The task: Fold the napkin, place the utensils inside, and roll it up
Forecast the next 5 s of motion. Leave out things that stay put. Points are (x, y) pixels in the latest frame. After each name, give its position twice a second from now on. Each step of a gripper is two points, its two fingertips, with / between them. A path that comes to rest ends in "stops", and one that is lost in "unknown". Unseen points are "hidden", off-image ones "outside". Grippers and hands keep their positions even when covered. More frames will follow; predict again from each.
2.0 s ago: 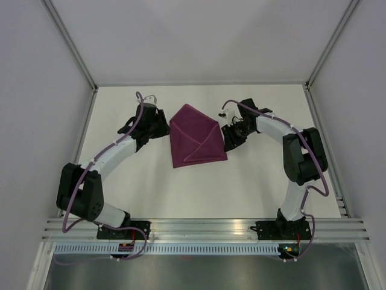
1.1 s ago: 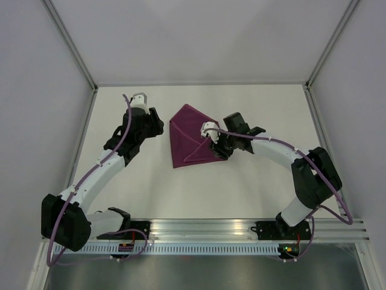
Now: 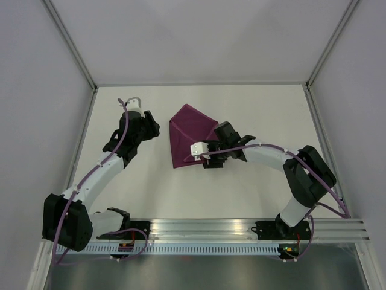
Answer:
maroon cloth napkin: (195, 139) (195, 139) (195, 139) (195, 139) (194, 139) (195, 142) (199, 144) (202, 146) stops
robot's left gripper: (149, 128)/(158, 125) (151, 129)/(160, 127) (151, 129)/(160, 127) (152, 129)/(161, 127) (153, 128)/(161, 126) (155, 134)/(162, 133) (174, 146)/(180, 149) (193, 156)/(202, 165) (201, 160)/(207, 172) (201, 159)/(206, 170) (205, 166)/(207, 170)
robot's right gripper: (208, 165)/(206, 151) (204, 166)/(202, 156) (203, 164)/(201, 155) (201, 160)/(200, 156) (200, 159)/(199, 157) (202, 161)/(201, 160) (205, 166)/(205, 165) (207, 167)/(207, 167) stops

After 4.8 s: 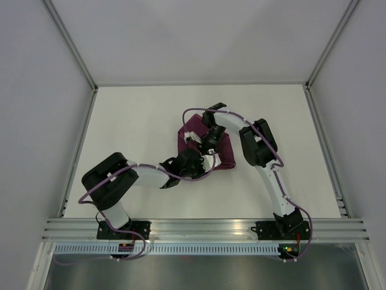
robot's left gripper: (204, 165)/(207, 170) (207, 168)/(207, 169) (204, 165)/(205, 166) (206, 164)/(207, 165) (207, 165)/(207, 165) (208, 168)/(208, 168) (207, 169)/(208, 169) (207, 170)/(207, 170) (207, 170)/(207, 170) (203, 162)/(205, 163) (180, 142)/(185, 144)
robot's right gripper: (209, 169)/(209, 168) (210, 169)/(210, 168) (208, 164)/(208, 160) (212, 144)/(215, 139) (228, 153)/(230, 143) (217, 176)/(216, 164) (212, 177)/(210, 167) (209, 171)/(208, 164) (210, 169)/(209, 168) (211, 168)/(211, 167) (213, 169)/(213, 169)

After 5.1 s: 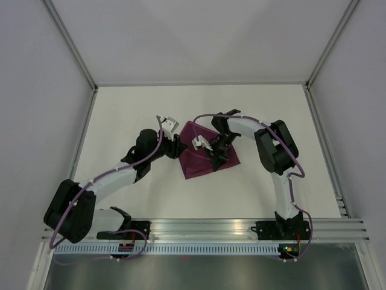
maroon cloth napkin: (207, 151) (209, 154) (209, 155) (210, 155) (210, 155) (211, 155) (213, 155) (211, 156) (211, 158) stops
robot's left gripper: (182, 142)/(187, 145) (194, 157)/(199, 163) (209, 166)/(213, 174) (214, 169)/(217, 177) (217, 173)/(218, 174) (218, 172)/(218, 173) (217, 173)/(217, 173) (217, 175)/(217, 175) (217, 178)/(217, 178) (214, 176)/(216, 177) (201, 150)/(205, 152)
robot's right gripper: (214, 170)/(214, 170) (216, 174)/(216, 174) (216, 174)/(216, 174) (216, 174)/(216, 174) (218, 174)/(218, 173) (218, 169)/(217, 164) (233, 153)/(233, 145) (227, 184)/(225, 170) (219, 180)/(218, 172) (217, 178)/(216, 173) (216, 177)/(215, 173)

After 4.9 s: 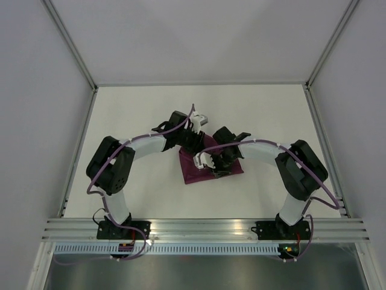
robot's left gripper: (203, 152)/(207, 154) (175, 132)/(182, 134) (196, 152)/(203, 159) (208, 171)/(212, 181) (209, 170)/(213, 179) (215, 175)/(215, 176) (217, 175)/(217, 175) (216, 175)/(216, 176) (215, 177)/(215, 177) (214, 180)/(215, 180) (209, 173)/(212, 175)
robot's right gripper: (216, 177)/(215, 174) (215, 175)/(214, 173) (215, 177)/(214, 176) (215, 177)/(215, 177) (215, 177)/(215, 177) (217, 178)/(217, 176) (215, 158)/(217, 152) (229, 154)/(232, 143) (224, 187)/(223, 173) (219, 183)/(218, 177) (216, 179)/(216, 176)

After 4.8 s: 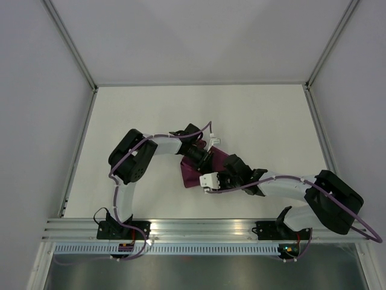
robot's left gripper: (212, 178)/(213, 179) (200, 159)/(203, 163) (191, 159)/(196, 164) (213, 169)/(216, 177) (216, 171)/(217, 174) (219, 172)/(219, 172) (218, 171)/(218, 171) (218, 171)/(218, 171) (218, 176)/(218, 176) (217, 177)/(217, 177) (215, 172)/(217, 174)
robot's right gripper: (217, 181)/(216, 177) (218, 177)/(217, 174) (218, 175)/(217, 173) (218, 174)/(217, 173) (218, 174)/(218, 173) (221, 174)/(220, 167) (233, 148)/(235, 140) (229, 179)/(229, 167) (223, 182)/(222, 172) (221, 179)/(220, 173) (221, 174)/(221, 172)

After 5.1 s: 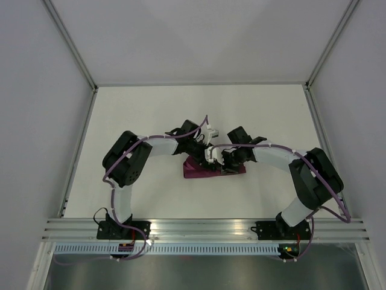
maroon cloth napkin: (212, 164) (211, 164) (214, 167) (216, 170) (219, 171) (222, 169) (221, 169) (222, 172) (221, 174) stops
robot's left gripper: (212, 167)/(215, 170) (196, 147)/(200, 150) (207, 159)/(211, 166) (214, 174)/(217, 184) (220, 180)/(220, 180) (223, 179)/(223, 179) (223, 178)/(223, 178) (223, 181)/(223, 181) (222, 184)/(222, 184) (222, 184)/(222, 184) (220, 182)/(222, 184)
robot's right gripper: (221, 173)/(221, 171) (221, 172)/(221, 171) (221, 175)/(221, 174) (224, 179)/(224, 179) (226, 178)/(226, 178) (226, 173)/(226, 168) (240, 152)/(242, 144) (234, 182)/(235, 168) (227, 188)/(227, 174) (224, 187)/(224, 178) (223, 184)/(223, 182)

